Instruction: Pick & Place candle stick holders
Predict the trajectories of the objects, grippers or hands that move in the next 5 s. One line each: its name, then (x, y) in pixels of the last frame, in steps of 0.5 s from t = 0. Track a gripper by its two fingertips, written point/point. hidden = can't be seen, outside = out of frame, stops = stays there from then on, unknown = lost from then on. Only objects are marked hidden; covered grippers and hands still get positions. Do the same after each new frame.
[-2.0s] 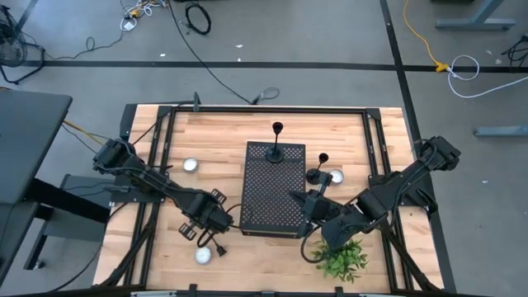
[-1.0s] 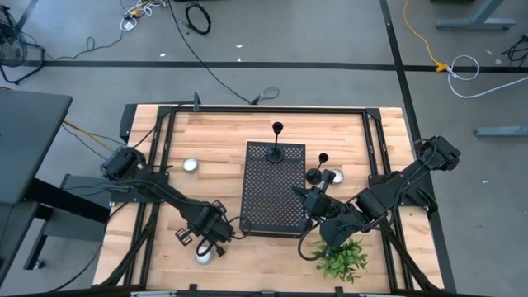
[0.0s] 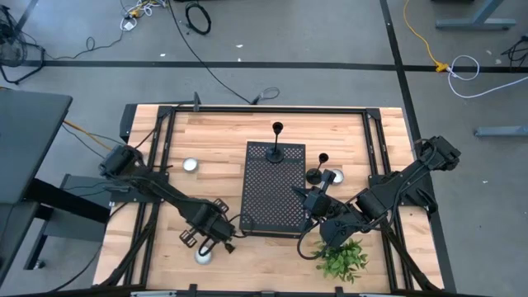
black candlestick holder: (214, 232) (219, 226) (228, 191) (237, 165) (241, 143) (252, 145) stops
robot's left gripper: (207, 226)/(206, 226) (218, 222)/(218, 223) (233, 192)/(233, 192) (246, 166)/(246, 166) (250, 145)/(250, 145) (260, 147)/(260, 148) (262, 147)/(262, 148) (262, 146)/(262, 149) (262, 143)/(262, 151) (259, 135)/(259, 146) (253, 145)/(252, 155)
robot's right gripper: (293, 188)/(293, 188) (293, 187)/(293, 187) (297, 183)/(297, 183) (306, 177)/(306, 177) (312, 171)/(312, 171) (314, 169)/(314, 169) (315, 167)/(315, 167) (315, 166)/(315, 166) (321, 163)/(323, 161) (326, 166)/(334, 161) (331, 164)/(339, 160)

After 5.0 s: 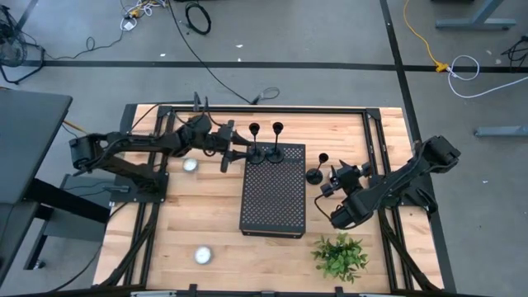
robot's left gripper: (253, 145)/(252, 155) (246, 153)/(244, 162) (246, 156)/(243, 165) stops
robot's right gripper: (331, 164)/(339, 160) (328, 160)/(336, 157) (325, 159)/(332, 156) (324, 158)/(331, 156) (321, 159)/(328, 157) (323, 158)/(328, 156) (321, 168)/(326, 165) (314, 171)/(319, 168) (319, 173)/(324, 170) (316, 164)/(321, 160) (318, 159)/(319, 159)

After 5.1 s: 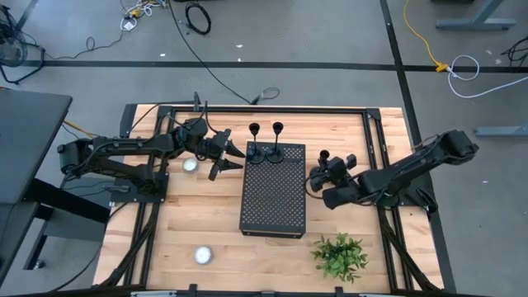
black candlestick holder: (319, 167) (326, 148) (308, 148) (297, 148) stops
robot's right gripper: (318, 159)/(319, 159) (325, 141)/(325, 141) (306, 141)/(306, 141) (293, 143)/(293, 143) (292, 140)/(292, 140) (290, 142)/(293, 139) (289, 148)/(294, 138) (297, 159)/(302, 147) (322, 170)/(327, 159) (339, 170)/(347, 161) (340, 181)/(347, 173)

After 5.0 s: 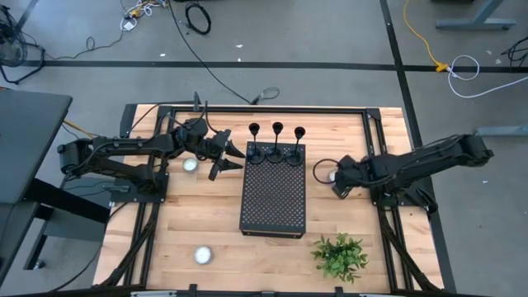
white tealight candle: (336, 177) (336, 177) (336, 177) (336, 177) (336, 177) (336, 177) (336, 177) (336, 177) (333, 177) (329, 179) (321, 183)
robot's right gripper: (340, 181)/(347, 173) (337, 177)/(342, 173) (337, 174)/(342, 169) (336, 173)/(341, 169) (337, 174)/(341, 170) (339, 175)/(343, 172) (340, 174)/(342, 172) (341, 174)/(341, 174) (340, 172)/(340, 172) (337, 167)/(337, 167) (332, 176)/(332, 176)

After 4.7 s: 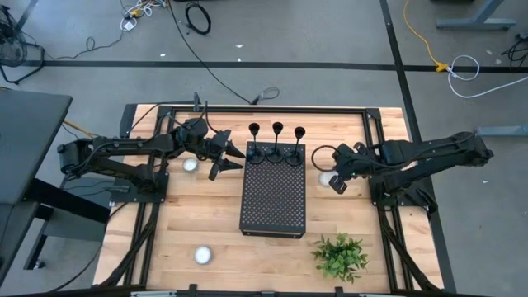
white tealight candle: (327, 179) (319, 185) (318, 186) (318, 186) (319, 187) (321, 188) (323, 190) (324, 187) (319, 190) (310, 198) hidden
robot's right gripper: (333, 169)/(333, 169) (337, 177)/(337, 177) (333, 186)/(335, 183) (325, 185)/(329, 181) (324, 185)/(327, 182) (325, 186)/(326, 185) (327, 186)/(327, 186) (328, 182)/(328, 182) (324, 178)/(324, 178) (306, 196)/(306, 196) (296, 208)/(296, 208)

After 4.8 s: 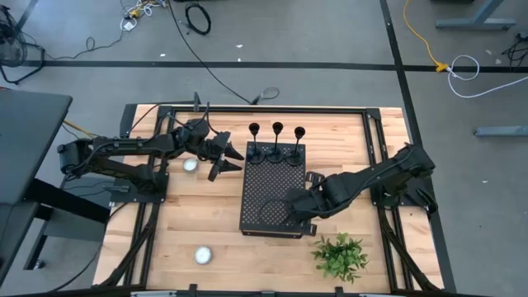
robot's left gripper: (245, 160)/(242, 169) (245, 160)/(242, 169) (245, 160)/(242, 169) (245, 160)/(242, 169) (241, 159)/(241, 167) (212, 155)/(216, 162) (194, 160)/(200, 166) (189, 165)/(196, 170) (191, 166)/(198, 172) stops
robot's right gripper: (301, 204)/(301, 204) (296, 211)/(296, 211) (296, 211)/(297, 209) (294, 211)/(295, 205) (304, 198)/(305, 190) (318, 175)/(320, 168) (323, 176)/(326, 169) (321, 178)/(323, 171) stops

